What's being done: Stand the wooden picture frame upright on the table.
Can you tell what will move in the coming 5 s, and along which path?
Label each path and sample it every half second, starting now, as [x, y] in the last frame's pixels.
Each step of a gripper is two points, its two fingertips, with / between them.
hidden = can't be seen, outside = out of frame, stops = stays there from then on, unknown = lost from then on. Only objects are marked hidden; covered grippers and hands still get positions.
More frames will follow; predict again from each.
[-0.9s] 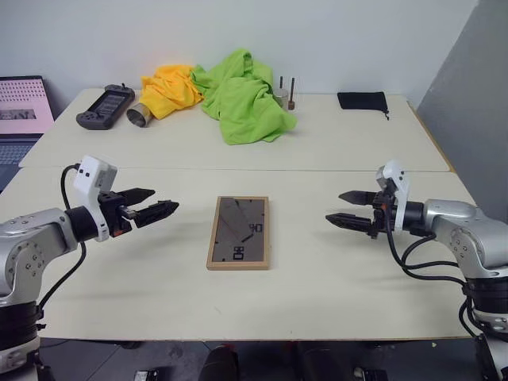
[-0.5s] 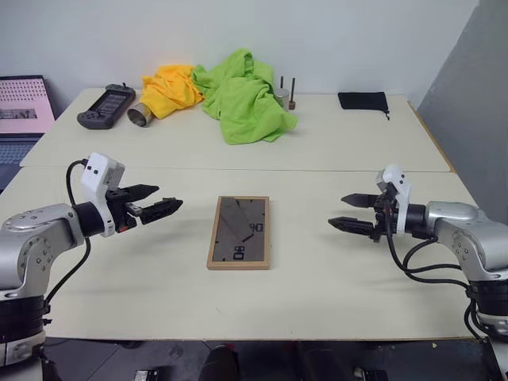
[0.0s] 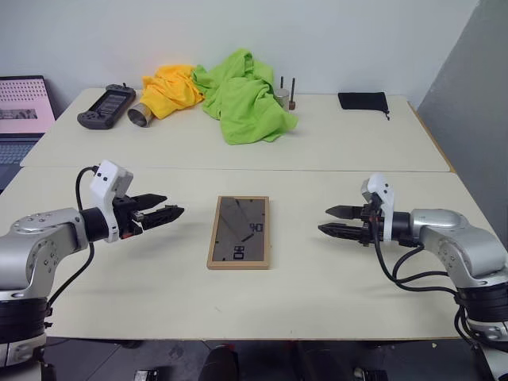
wooden picture frame: [240, 232] [240, 232] [242, 231] [248, 232] [248, 232] [247, 229] [246, 226] [248, 221] [253, 210] [258, 206] [257, 208]
left gripper: [167, 198]/[185, 210] [185, 218]/[192, 223] [212, 235]/[214, 237] [207, 242]/[210, 247] [206, 237]/[208, 235] [217, 241]/[220, 238] [228, 245]/[232, 241] [239, 246]/[243, 241] [243, 234]/[247, 229] [255, 233]/[259, 229] [250, 234]/[254, 229]
right gripper: [325, 211]/[317, 227] [307, 225]/[303, 232] [283, 233]/[282, 234] [288, 235]/[287, 237] [291, 231]/[289, 233] [283, 234]/[282, 236] [276, 237]/[275, 239] [272, 240]/[271, 242] [298, 206]/[290, 217] [266, 183]/[252, 201] [270, 193]/[262, 215]

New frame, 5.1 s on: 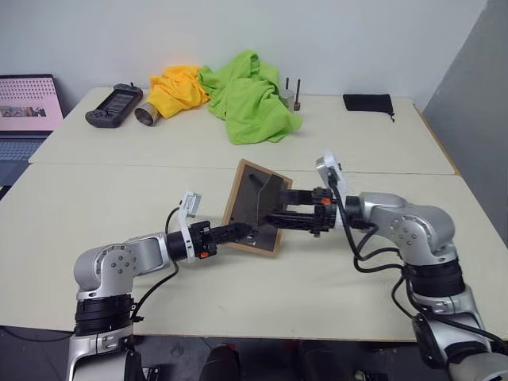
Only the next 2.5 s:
wooden picture frame: [256, 208] [248, 213] [256, 215] [254, 216] [265, 183] [269, 177]
left gripper: [249, 234]/[253, 229] [238, 236]/[241, 230] [246, 237]/[250, 231] [240, 235]/[243, 228] [191, 206]/[208, 207] [187, 201]/[212, 211]
right gripper: [271, 195]/[264, 218] [331, 183]/[322, 218] [275, 187]/[277, 217] [273, 200]/[275, 212] [281, 191]/[276, 202] [280, 191]/[273, 198]

